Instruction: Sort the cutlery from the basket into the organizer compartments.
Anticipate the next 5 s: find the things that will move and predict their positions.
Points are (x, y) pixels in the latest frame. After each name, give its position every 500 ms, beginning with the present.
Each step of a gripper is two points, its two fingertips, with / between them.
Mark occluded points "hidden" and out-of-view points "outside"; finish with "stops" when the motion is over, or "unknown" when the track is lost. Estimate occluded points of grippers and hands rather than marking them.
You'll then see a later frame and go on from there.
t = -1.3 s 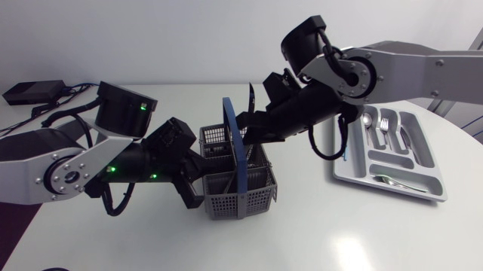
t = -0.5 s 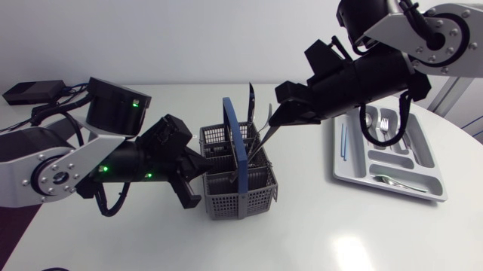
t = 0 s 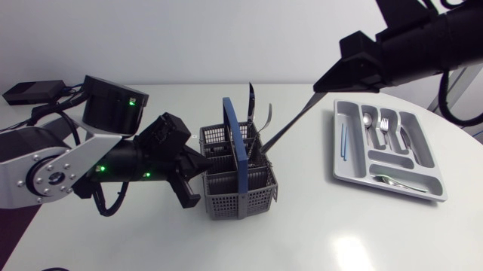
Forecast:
silver table knife: (303, 111) (310, 115) (316, 120) (322, 124) (324, 125) (327, 125) (318, 112) (309, 92) (301, 80) (296, 77) (296, 77)
robot's left gripper: (213, 171)/(213, 171) (219, 160)/(221, 165) (254, 150)/(261, 165) (274, 170)/(279, 188) (278, 173)/(281, 186) (285, 185)/(286, 187) (278, 177)/(279, 178) (282, 151)/(282, 152) (281, 138)/(281, 139) stops
robot's right gripper: (314, 90)/(314, 90) (348, 85)/(348, 85) (339, 89)/(339, 89) (329, 94)/(329, 94) (328, 95)/(328, 95) (328, 96)/(328, 96) (328, 110)/(336, 105) (286, 136)/(300, 124) (269, 125)/(278, 118) (270, 115)/(275, 112) (273, 106)/(277, 104)

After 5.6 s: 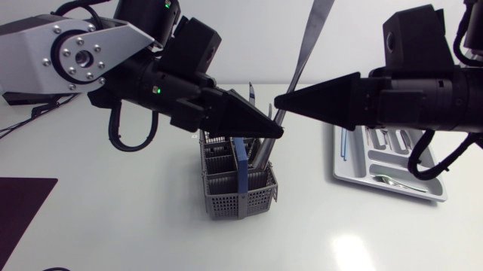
silver table knife: (297, 77) (345, 80) (394, 83) (434, 89) (437, 106) (434, 119) (424, 126) (419, 130) (411, 145) stops
robot's left gripper: (281, 141)/(281, 142) (252, 106)/(269, 121) (204, 94)/(232, 119) (190, 100)/(219, 125) (195, 100)/(224, 126) (201, 101)/(230, 129) (200, 102)/(229, 130) (197, 100)/(227, 129) (189, 100)/(220, 130) (182, 118)/(209, 150) (176, 141)/(200, 169)
robot's right gripper: (273, 102)/(273, 102) (289, 97)/(289, 97) (368, 90)/(368, 90) (425, 108)/(426, 108) (434, 122)/(435, 122) (428, 135)/(428, 135) (417, 142)/(417, 142) (415, 142)/(415, 143) (405, 135)/(420, 139) (347, 133)/(363, 132) (303, 151)/(318, 146)

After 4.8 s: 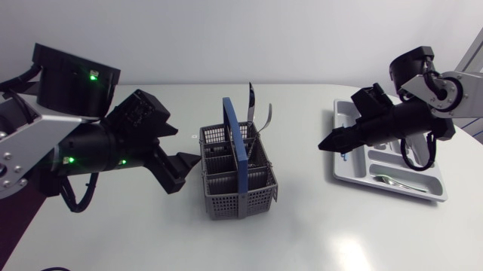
silver fork: (258, 134) (258, 134) (261, 137) (267, 146) (271, 151) (271, 151) (272, 154) (276, 162) (274, 171) (266, 177) (267, 175)
silver table knife: (250, 119) (250, 119) (254, 122) (266, 130) (272, 135) (272, 135) (275, 138) (281, 145) (285, 155) (284, 162) (284, 154)
grey cutlery basket with blue handle: (238, 167) (238, 167) (236, 168) (231, 171) (228, 172) (228, 172) (230, 171) (235, 169) (238, 165) (237, 161) (238, 160)
robot's left gripper: (178, 136)/(202, 166) (173, 141)/(195, 164) (186, 138)/(190, 140) (206, 141)/(206, 141) (207, 139)/(207, 139) (176, 168)/(176, 168) (190, 210)/(190, 210) (195, 201)/(195, 201) (195, 170)/(195, 170) (197, 156)/(197, 156) (196, 155)/(196, 155)
robot's right gripper: (319, 148)/(334, 144) (285, 160)/(300, 154) (281, 172)/(284, 171) (263, 192)/(263, 192) (269, 179)/(269, 179) (301, 145)/(301, 145) (278, 138)/(278, 138) (270, 147)/(270, 147) (282, 171)/(282, 171) (278, 174)/(278, 174) (281, 169)/(281, 169)

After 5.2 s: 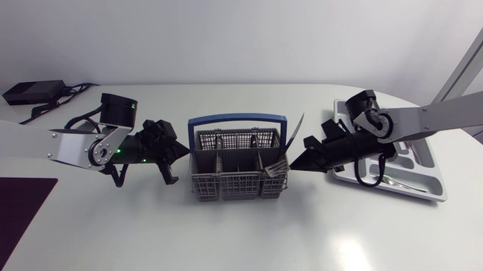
silver fork: (269, 173) (269, 173) (269, 173) (269, 173) (269, 173) (277, 177) (286, 183) (296, 189) (298, 183) (298, 183) (301, 178)
robot's left gripper: (191, 156)/(191, 156) (173, 165)/(174, 167) (191, 181)/(193, 189) (210, 184)/(211, 193) (221, 186)/(223, 195) (233, 175)/(236, 192) (246, 165)/(249, 183) (254, 188)/(253, 208) (252, 192)/(250, 210) (253, 199)/(252, 208) (252, 207)/(252, 208)
robot's right gripper: (289, 169)/(289, 169) (308, 161)/(311, 161) (295, 168)/(303, 165) (273, 176)/(281, 171) (270, 171)/(272, 170) (277, 157)/(277, 157) (310, 179)/(310, 179) (321, 193)/(321, 193) (322, 187)/(322, 187) (321, 186)/(321, 186) (324, 181)/(324, 178)

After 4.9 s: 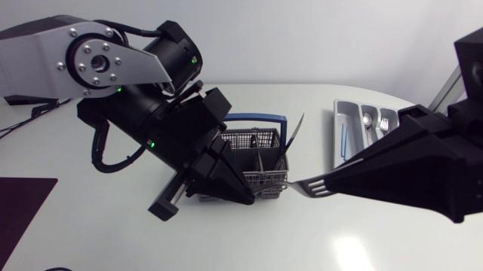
silver fork: (299, 185) (311, 148) (303, 119) (296, 83) (303, 97) (312, 83) (315, 81) (317, 81) (319, 81) (321, 82) (327, 86)
robot's left gripper: (252, 208)/(252, 210) (258, 182)/(258, 182) (257, 158)/(257, 158) (258, 122)/(258, 122) (274, 125)/(274, 125) (282, 112)/(282, 112) (281, 113)/(281, 113) (287, 114)/(287, 114) (290, 112)/(290, 112) (289, 107)/(290, 107) (279, 74)/(297, 93)
robot's right gripper: (322, 186)/(322, 186) (359, 190)/(350, 130) (355, 148)/(362, 109) (352, 130)/(371, 107) (332, 108)/(353, 106) (328, 81)/(345, 92) (303, 78)/(317, 88) (296, 86)/(308, 95) (297, 90)/(302, 93) (295, 86)/(296, 86) (303, 95)/(303, 95)

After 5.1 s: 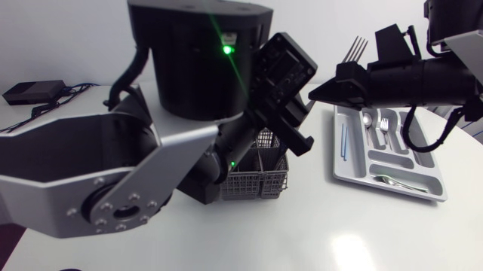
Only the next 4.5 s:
silver fork: (329, 87) (390, 98) (421, 106) (427, 115) (420, 118) (414, 119) (408, 119) (404, 122) (400, 125) (396, 126)
robot's left gripper: (274, 70)/(293, 91) (250, 87)/(266, 105) (253, 101)/(268, 119) (256, 112)/(270, 129) (258, 114)/(273, 131) (260, 114)/(274, 132) (261, 115)/(275, 133) stops
robot's right gripper: (308, 97)/(308, 97) (370, 109)/(370, 109) (410, 114)/(410, 114) (416, 121)/(416, 121) (406, 123)/(406, 123) (401, 124)/(401, 124) (398, 126)/(398, 126) (396, 130)/(396, 130) (391, 135)/(391, 135) (389, 136)/(390, 136)

